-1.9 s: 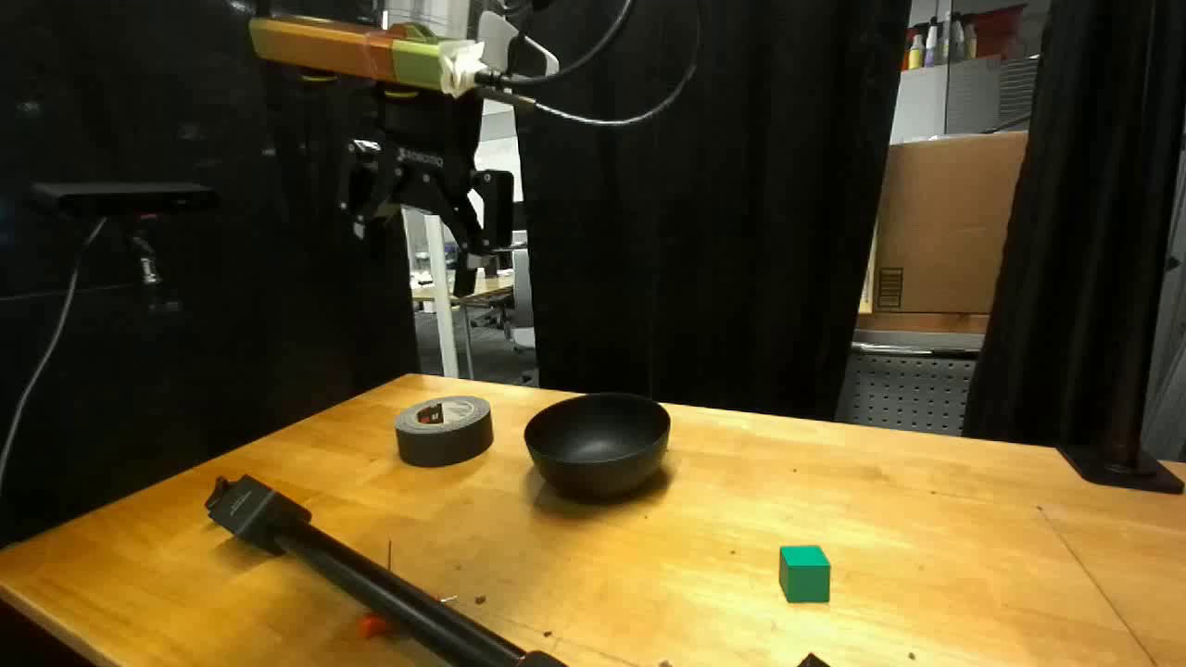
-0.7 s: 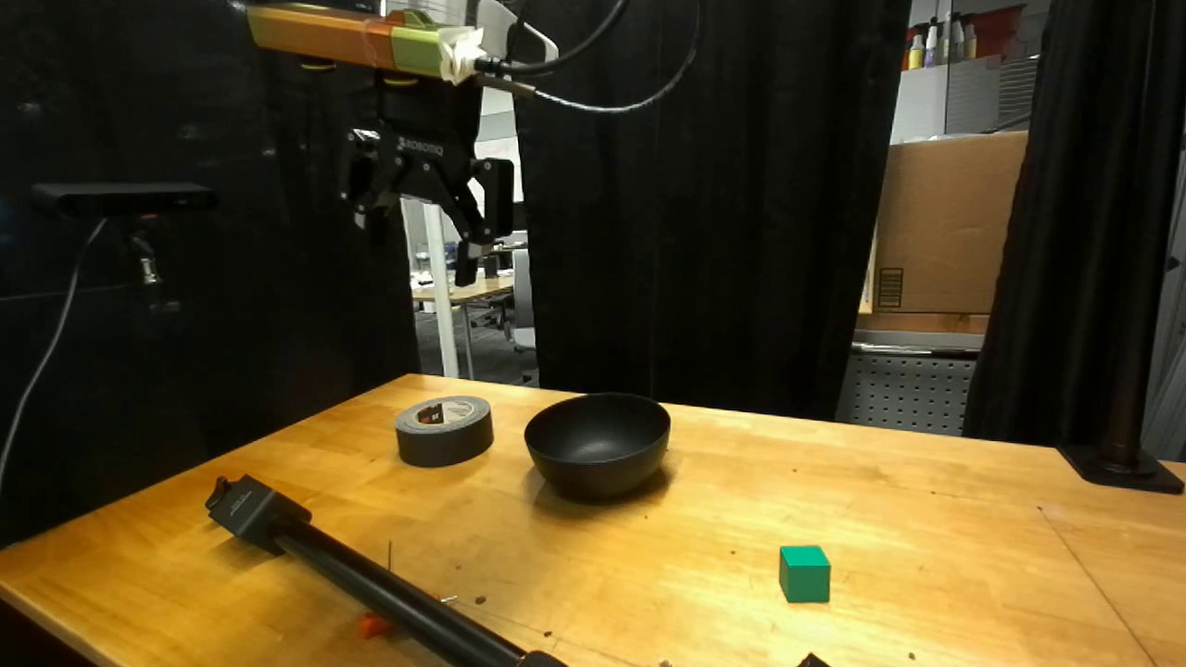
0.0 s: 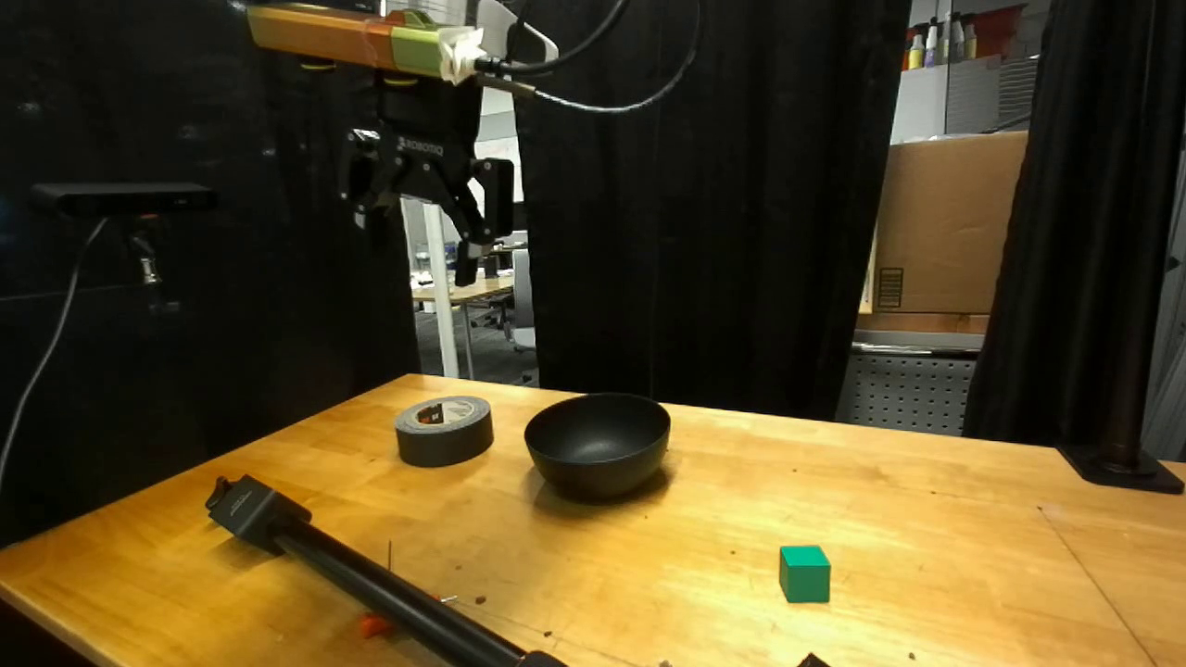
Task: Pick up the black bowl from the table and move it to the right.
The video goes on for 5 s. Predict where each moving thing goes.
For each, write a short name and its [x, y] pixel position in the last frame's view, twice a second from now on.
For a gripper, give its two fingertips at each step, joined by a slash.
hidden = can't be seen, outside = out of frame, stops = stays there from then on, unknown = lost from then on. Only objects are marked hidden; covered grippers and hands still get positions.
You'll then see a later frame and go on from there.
gripper: [466, 283]/[381, 260] [466, 283]/[381, 260] [466, 283]/[381, 260] [466, 283]/[381, 260] [478, 284]/[391, 263] [559, 254]/[466, 244] [612, 264]/[520, 258] [645, 296]/[553, 290] [655, 344]/[566, 337] [701, 371]/[617, 364] [698, 400]/[620, 393]

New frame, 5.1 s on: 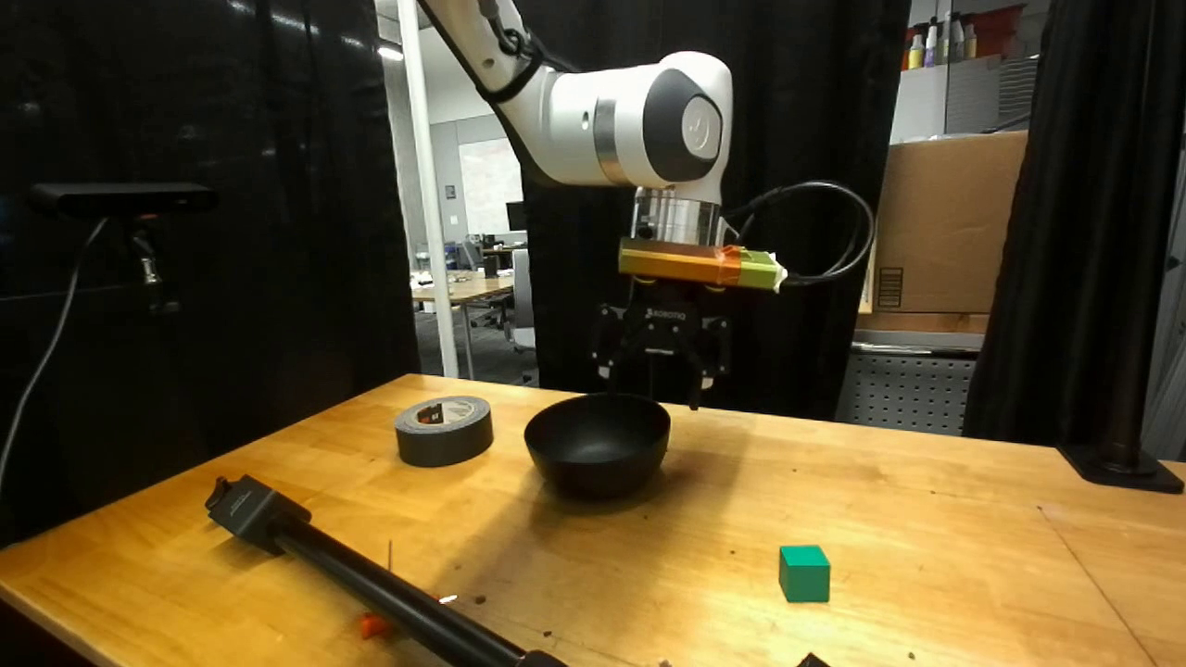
black bowl: [597, 445] [597, 445] [597, 445] [591, 446] [565, 445] [567, 424] [616, 417] [673, 408] [705, 420] [737, 433] [767, 442]
gripper: [692, 407]/[614, 400] [698, 427]/[620, 418] [700, 448]/[622, 438] [678, 454]/[631, 449] [642, 429]/[637, 428] [647, 409]/[643, 409] [722, 393]/[717, 392] [784, 394]/[779, 393] [804, 431]/[798, 429] [843, 455]/[837, 453] [871, 464]/[865, 461]

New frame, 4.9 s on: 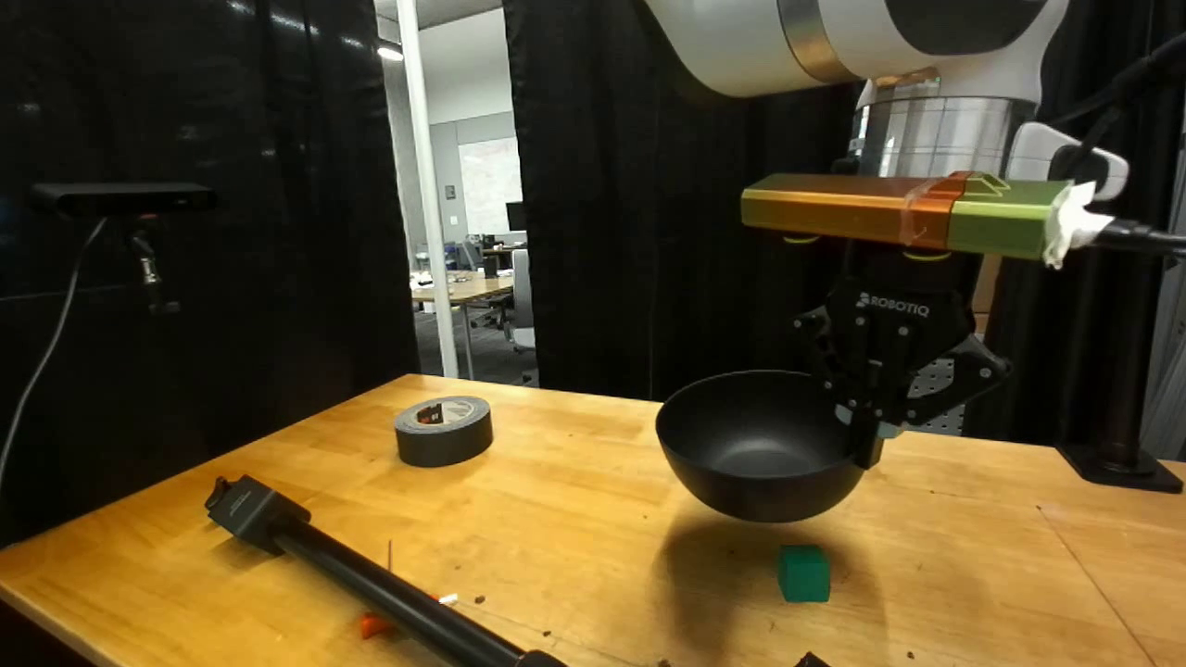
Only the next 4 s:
black bowl: [764, 445] [791, 427] [818, 409] [842, 394] [832, 419] [822, 444] [806, 461] [792, 463] [788, 465]
gripper: [869, 467]/[863, 465] [868, 413]/[863, 411] [899, 394]/[894, 392] [939, 409]/[933, 407] [911, 444]/[906, 442] [904, 474]/[899, 471] [886, 488]/[881, 486] [866, 493]/[859, 489] [870, 503]/[845, 487]

